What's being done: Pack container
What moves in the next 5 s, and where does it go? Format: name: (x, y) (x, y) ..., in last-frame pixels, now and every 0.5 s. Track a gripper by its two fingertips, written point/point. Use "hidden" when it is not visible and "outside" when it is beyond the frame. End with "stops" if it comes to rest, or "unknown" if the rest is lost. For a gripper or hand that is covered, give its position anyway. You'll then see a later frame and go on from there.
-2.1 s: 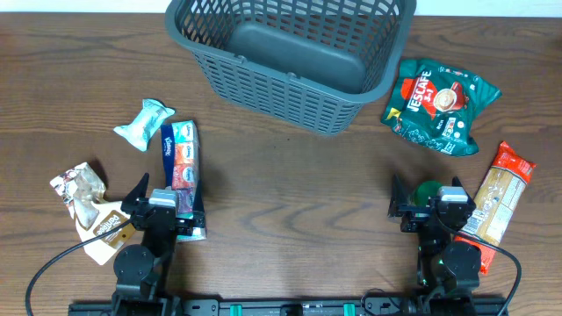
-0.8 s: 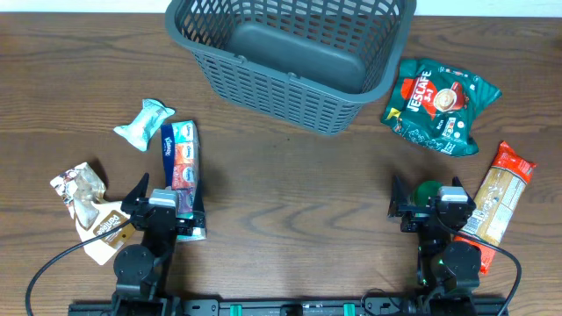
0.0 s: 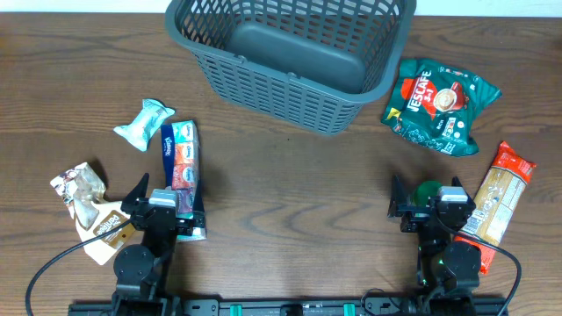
left gripper: (146, 175)/(198, 183) (122, 170)/(190, 170) (123, 126)/(189, 125) (147, 65)/(188, 69) (160, 36)/(188, 39) (175, 23)/(200, 27) (182, 25)/(208, 29) (185, 27)/(212, 31) (189, 34)/(216, 37) (193, 43)/(221, 46) (193, 44)/(220, 48)
right gripper: (395, 176)/(456, 177) (391, 179)/(453, 181) (390, 175)/(431, 171) (398, 152)/(413, 139) (393, 133)/(409, 114) (362, 127)/(381, 104) (341, 120)/(362, 95) (337, 113)/(358, 89) (339, 104)/(360, 82) (343, 96)/(362, 75) (344, 94)/(363, 73)

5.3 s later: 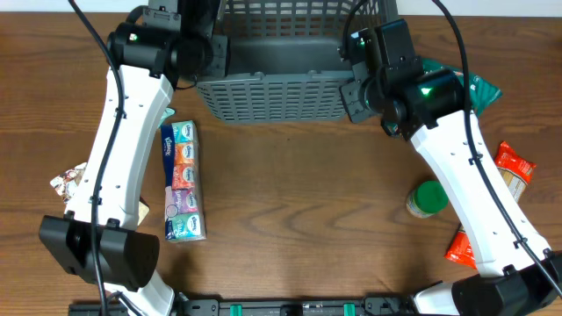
green Nescafe bag: (439, 106) (439, 106) (439, 106) (439, 106) (435, 104) (428, 102) (422, 99) (456, 80) (462, 33) (361, 11) (281, 38)
left gripper: (193, 46)/(220, 49) (172, 45)/(193, 62) (143, 45)/(157, 81) (120, 47)/(137, 89) (114, 48)/(133, 90) (115, 49)/(134, 92) (115, 51)/(134, 93) (116, 53)/(135, 95) stops
right gripper: (344, 93)/(364, 72) (386, 94)/(399, 67) (440, 93)/(446, 57) (490, 89)/(507, 60) (487, 93)/(507, 68) (466, 100)/(483, 78) (445, 107)/(459, 87) (471, 91)/(482, 70) (482, 49)/(490, 30) (394, 28)/(400, 10) (314, 46)/(319, 28)

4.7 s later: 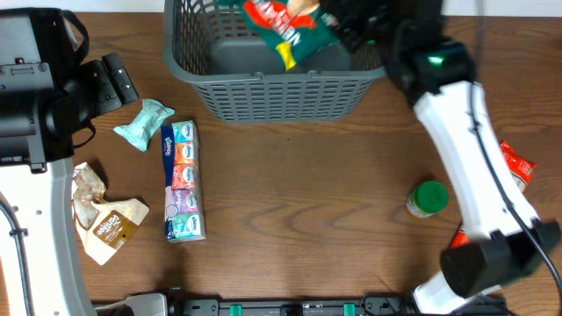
green Nescafe bag: (285, 19) (278, 54) (299, 69) (307, 74) stops
green-lidded jar: (427, 198) (427, 198) (427, 198) (427, 198) (427, 198) (427, 198) (425, 198) (421, 197) (423, 179) (428, 110) (404, 26)
right gripper: (323, 33)/(328, 14) (306, 58)/(311, 40) (321, 61)/(325, 36) (385, 90)/(398, 58) (430, 135)/(451, 103) (406, 166)/(427, 144) (399, 186)/(419, 169) (403, 196)/(416, 176) (409, 185)/(418, 162) (414, 126)/(419, 100) (389, 52)/(390, 26)

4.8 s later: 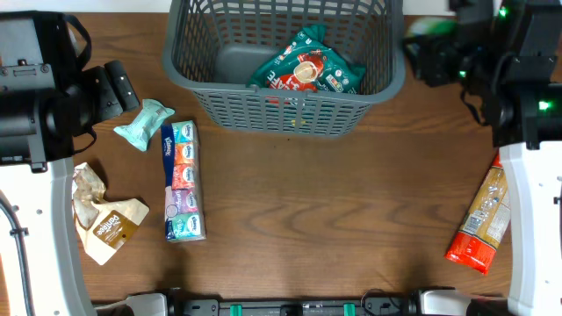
green-lidded jar: (432, 33) (361, 15) (338, 53) hidden hidden (345, 90) stops
right gripper: (415, 60)/(413, 33) (349, 40)/(356, 16) (327, 68)/(335, 42) (326, 79)/(337, 56) (327, 83)/(340, 62) (389, 56)/(393, 27) (521, 104)/(529, 85) (506, 165)/(527, 147) (486, 190)/(509, 172) (480, 198)/(503, 181) (482, 196)/(503, 177)

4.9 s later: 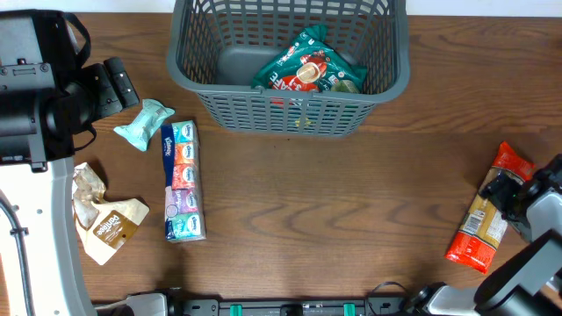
spaghetti packet with red ends: (491, 207) (491, 207) (486, 191) (464, 85) (389, 18) (342, 47) (294, 77) (288, 106) stops
left gripper: (117, 60)/(136, 102) (117, 60)/(136, 102) (117, 60)/(136, 102) (117, 60)/(136, 102) (117, 60)/(136, 102) (117, 60)/(136, 102) (117, 60)/(136, 102) (120, 63)/(138, 106) (127, 82)/(142, 124) (138, 112)/(163, 142) (149, 145)/(188, 160)
right gripper: (482, 195)/(504, 176) (484, 202)/(501, 182) (480, 193)/(499, 172) (457, 95)/(461, 75) (392, 39)/(388, 12) (339, 62)/(340, 39) (286, 86)/(292, 65) (293, 66)/(301, 42) (423, 53)/(441, 25) (455, 58)/(477, 32) (456, 68)/(478, 43)

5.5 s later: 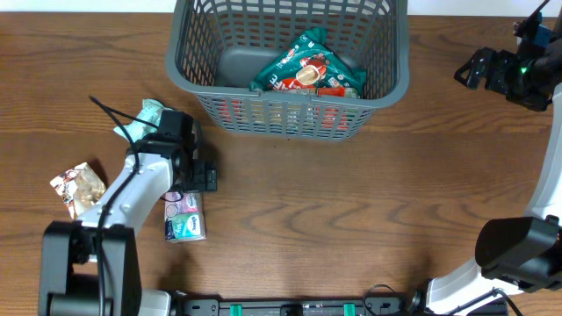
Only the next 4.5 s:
multicolour tissue multipack: (184, 181) (188, 183) (171, 149) (149, 105) (138, 61) (191, 23) (295, 18) (300, 49) (296, 64) (294, 74)
left gripper: (160, 178)/(212, 178) (169, 180)/(209, 178) (153, 153)/(193, 149) (131, 119)/(173, 112) (123, 83)/(166, 74) (186, 41)/(220, 39) (306, 8)/(311, 38) (303, 30)/(307, 63) (273, 19)/(280, 54) (255, 13)/(263, 48)
right gripper: (457, 77)/(479, 54) (456, 78)/(479, 55) (455, 79)/(479, 56) (455, 81)/(478, 57) (454, 82)/(478, 58) (454, 83)/(477, 59) (452, 86)/(476, 62) stops

